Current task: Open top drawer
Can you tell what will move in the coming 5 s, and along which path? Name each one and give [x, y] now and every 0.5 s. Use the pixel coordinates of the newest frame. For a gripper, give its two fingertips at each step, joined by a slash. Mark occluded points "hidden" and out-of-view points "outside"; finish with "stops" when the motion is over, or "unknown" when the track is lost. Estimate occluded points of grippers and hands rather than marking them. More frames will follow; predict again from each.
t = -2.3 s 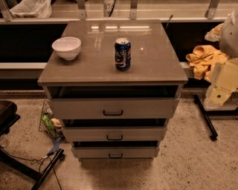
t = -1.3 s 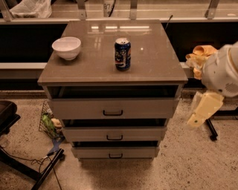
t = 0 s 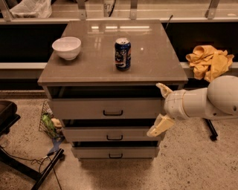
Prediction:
gray drawer with black handle: [113, 102] [113, 102] [113, 102] [113, 103] [113, 104] [113, 106] [113, 109] [113, 111] [113, 112] [112, 114] [113, 117]
robot gripper with yellow fingers: [157, 85]/[148, 135] [155, 87]/[145, 134] [154, 90]/[143, 130] [148, 94]/[142, 119] [143, 98]/[141, 108] [141, 102]/[140, 110] [141, 108]/[139, 116] [142, 113]/[140, 121] [142, 115]/[141, 123] [143, 119]/[142, 127] [144, 124]/[143, 131]

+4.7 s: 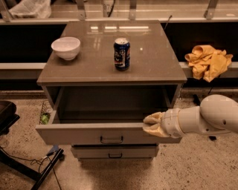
gray drawer with black handle: [112, 115] [113, 117] [113, 118] [113, 118] [113, 118] [113, 118] [113, 118] [113, 118] [113, 118] [112, 122] [112, 125]
robot gripper with yellow fingers: [143, 121]/[143, 129] [144, 125]/[143, 132] [145, 131]/[145, 134] [148, 116]/[148, 119] [151, 99]/[151, 103] [148, 101]/[148, 104] [144, 102]/[144, 105] [141, 105]/[142, 108] [139, 108]/[139, 111] [141, 119]/[142, 122] [144, 130]/[144, 133]

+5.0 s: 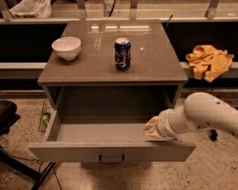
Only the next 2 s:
gray drawer with black handle: [112, 125] [112, 130] stops
robot gripper with yellow fingers: [144, 130]/[144, 133] [147, 139]/[147, 142] [148, 142]/[148, 146] [147, 144]/[148, 149] [147, 142]/[147, 149]

